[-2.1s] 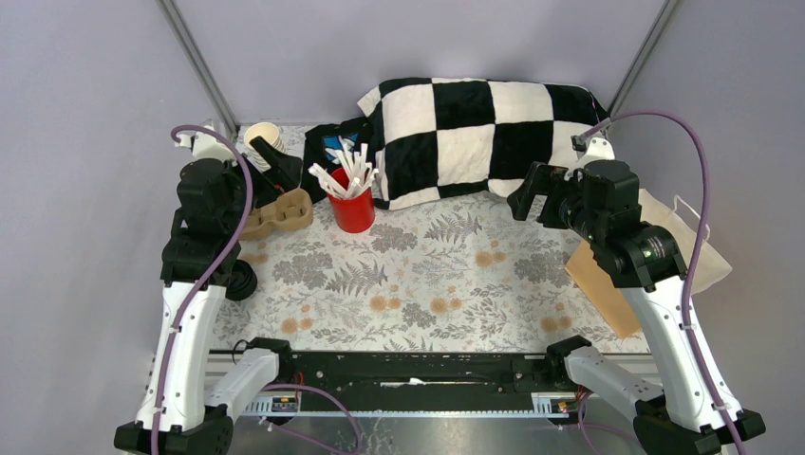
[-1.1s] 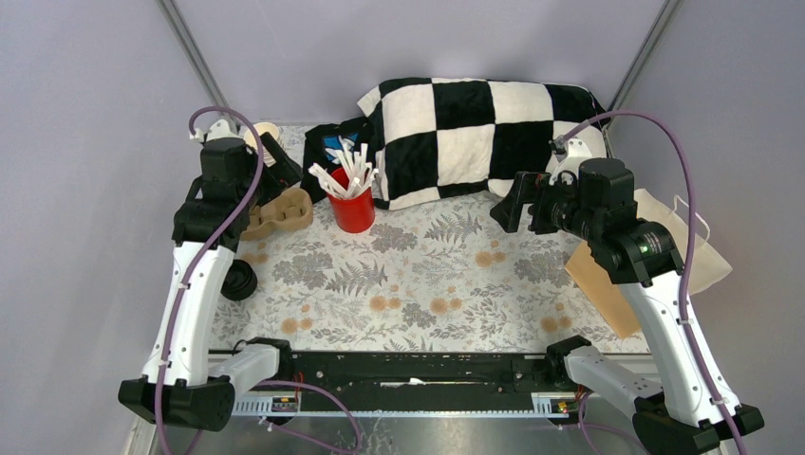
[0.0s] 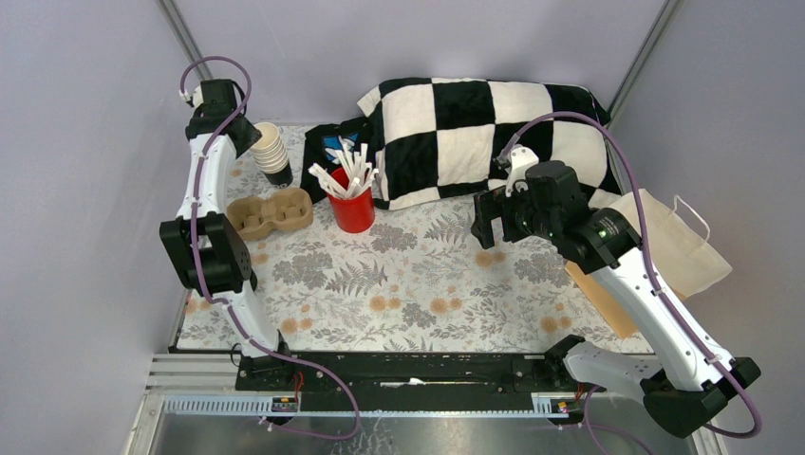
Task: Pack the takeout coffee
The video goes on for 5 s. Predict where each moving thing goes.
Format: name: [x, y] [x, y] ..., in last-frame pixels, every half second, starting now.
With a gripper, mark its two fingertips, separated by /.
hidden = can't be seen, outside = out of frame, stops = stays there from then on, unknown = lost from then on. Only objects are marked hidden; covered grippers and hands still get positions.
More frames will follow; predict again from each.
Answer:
black paper coffee cup: [268, 143] [268, 143] [268, 143] [268, 143] [268, 143] [268, 143] [268, 143] [267, 143] [265, 143] [262, 143] [251, 125]
robot's left gripper: [244, 148]/[252, 140] [240, 138]/[248, 131] [244, 147]/[248, 144] [243, 148]/[248, 144] [242, 144]/[245, 142] [243, 144]/[244, 143] [243, 145]/[245, 143] [245, 145]/[245, 145] [245, 143]/[245, 143] [241, 147]/[241, 147] [233, 136]/[233, 136]

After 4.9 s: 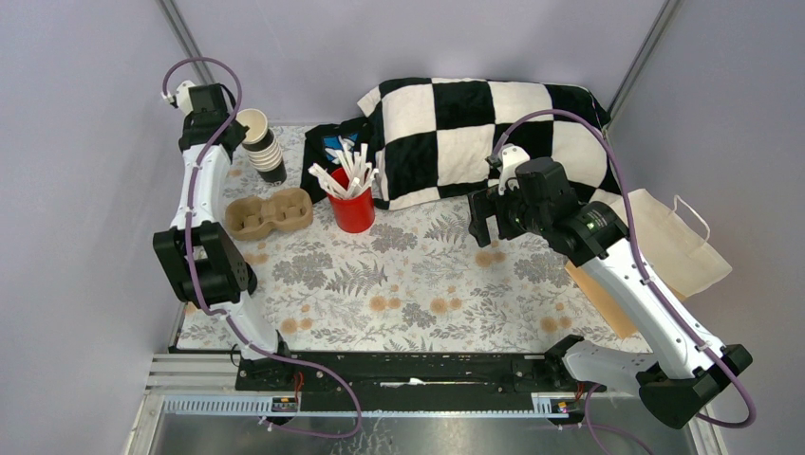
black paper coffee cup: [254, 129] [241, 108] [336, 137] [467, 188] [469, 197] [471, 206] stops
robot's left gripper: [234, 136]/[234, 136] [227, 126]/[227, 126] [325, 102]/[325, 102] [449, 182]/[449, 182] [444, 196]/[444, 196] [451, 197]/[451, 197] [407, 189]/[435, 189] [258, 172]/[290, 153] [253, 213]/[281, 198] [284, 207]/[297, 199] [298, 205]/[308, 198]
robot's right gripper: [470, 229]/[505, 213] [467, 227]/[502, 212] [472, 220]/[508, 206] [514, 208]/[556, 200] [517, 213]/[559, 207] [514, 216]/[556, 210] [504, 222]/[544, 214] [488, 225]/[526, 212] stops

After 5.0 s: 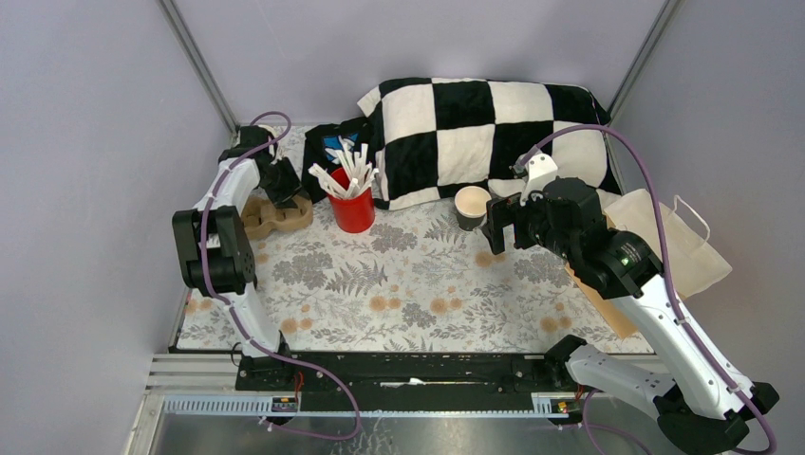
brown cardboard cup carrier: [269, 214] [269, 214] [269, 214] [269, 214] [269, 214] [268, 211] [257, 208] [242, 174] [388, 169] [410, 172] [410, 176]
robot's left gripper: [298, 205]/[308, 198] [302, 204]/[307, 200] [303, 201]/[308, 198] [303, 201]/[309, 198] [303, 201]/[307, 199] [301, 200]/[303, 200] [283, 191]/[284, 190] [273, 137]/[274, 136] [401, 140]/[402, 140] [433, 152]/[434, 152] [439, 160]/[440, 159]
robot's right gripper: [483, 227]/[521, 211] [483, 227]/[521, 211] [483, 227]/[521, 211] [483, 227]/[521, 211] [483, 227]/[521, 211] [483, 228]/[520, 212] [482, 228]/[520, 212] [474, 219]/[511, 205] [424, 190]/[446, 186] [436, 184]/[449, 182] [440, 175]/[446, 175]

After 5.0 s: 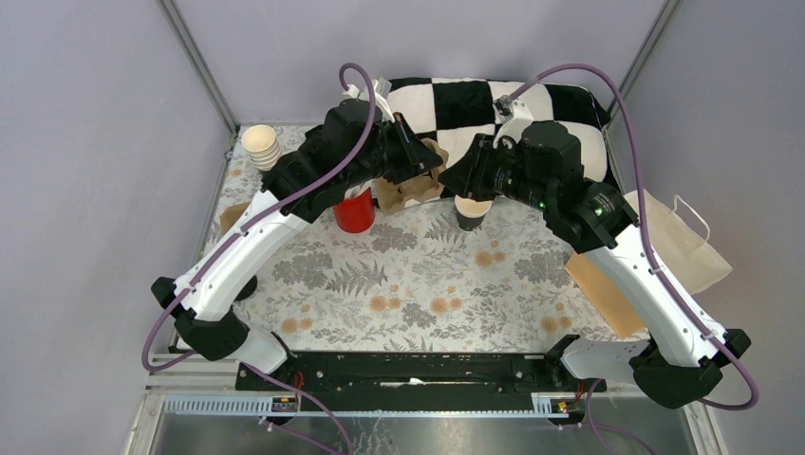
brown cardboard cup carrier: [410, 176] [413, 179] [437, 182] [534, 166] [625, 155] [707, 159] [724, 155] [703, 158] [665, 161] [588, 157] [522, 160]
brown paper bag with handles: [644, 263] [644, 263] [644, 263] [644, 263] [644, 263] [644, 263] [644, 263] [636, 262] [607, 260] [501, 254] [454, 270]
robot's left gripper: [439, 159]/[440, 159] [445, 163]/[446, 162] [443, 165]/[457, 160] [402, 189]/[434, 180] [414, 209]/[446, 204] [522, 214]/[548, 218] [591, 226]/[618, 223] [614, 233]/[623, 231] [576, 222]/[576, 222] [512, 219]/[512, 219] [427, 231]/[427, 231]
robot's right gripper: [439, 176]/[446, 175] [445, 175]/[445, 175] [464, 178]/[464, 178] [515, 186]/[515, 186] [673, 181]/[673, 181] [739, 196]/[739, 196] [763, 199]/[763, 199] [757, 200]/[757, 200] [723, 198]/[723, 198] [637, 180]/[637, 180] [537, 176]/[537, 176]

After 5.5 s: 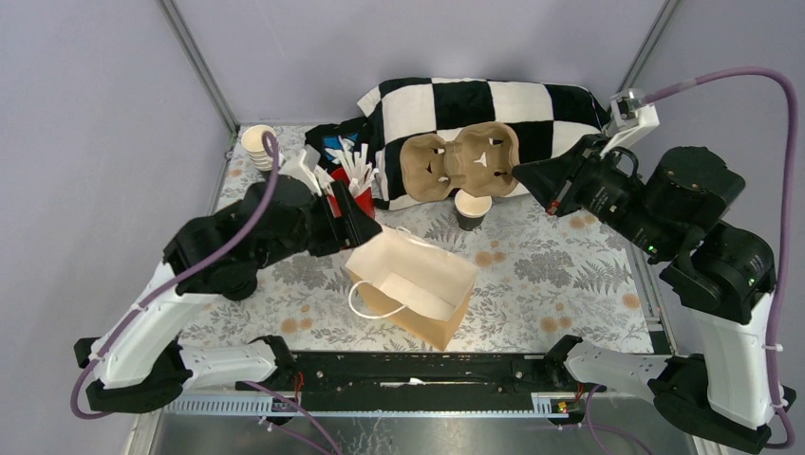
brown cardboard cup carrier: [460, 162] [466, 170] [468, 182] [467, 187] [466, 192] [458, 195] [444, 199] [441, 205] [438, 212] [449, 201] [446, 194]
brown paper bag with handles: [414, 285] [420, 283] [425, 283] [429, 283] [430, 283] [426, 280] [418, 275] [412, 261] [407, 248] [404, 244] [393, 241]
robot's left gripper: [353, 234]/[381, 226] [347, 226]/[372, 225] [358, 223]/[379, 223] [372, 225]/[393, 226] [365, 223]/[397, 224] [380, 224]/[393, 224] [367, 216]/[367, 216] [351, 222]/[353, 221] [332, 220]/[357, 212] [307, 238]/[332, 230] [318, 247]/[339, 242]
robot's right gripper: [514, 166]/[514, 166] [529, 173]/[529, 173] [527, 186]/[527, 186] [524, 188]/[524, 188] [521, 195]/[521, 195] [519, 197]/[519, 197] [496, 194]/[496, 194] [495, 191]/[495, 191] [487, 200]/[487, 200] [516, 188]/[516, 188] [501, 191]/[501, 191]

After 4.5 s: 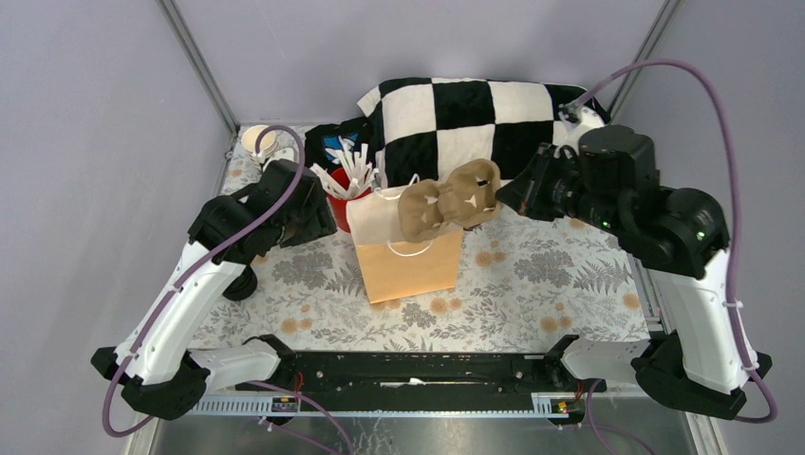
brown cardboard cup carrier: [449, 201] [446, 194] [438, 190] [436, 193] [409, 202] [397, 203] [401, 207] [399, 217] [396, 219] [389, 222] [390, 224]
robot's left gripper: [307, 231]/[333, 223] [312, 243]/[337, 236] [326, 249]/[343, 245] [320, 240]/[343, 235] [314, 250]/[326, 247] [332, 242]/[339, 240] [321, 254]/[329, 253] [339, 255]/[346, 253] stops
robot's right gripper: [498, 192]/[498, 192] [516, 194]/[516, 194] [479, 182]/[479, 182] [484, 180]/[484, 180] [453, 182]/[453, 182] [436, 189]/[436, 189] [451, 191]/[451, 191] [428, 201]/[428, 201] [433, 204]/[433, 204] [418, 207]/[418, 207] [417, 209]/[417, 209]

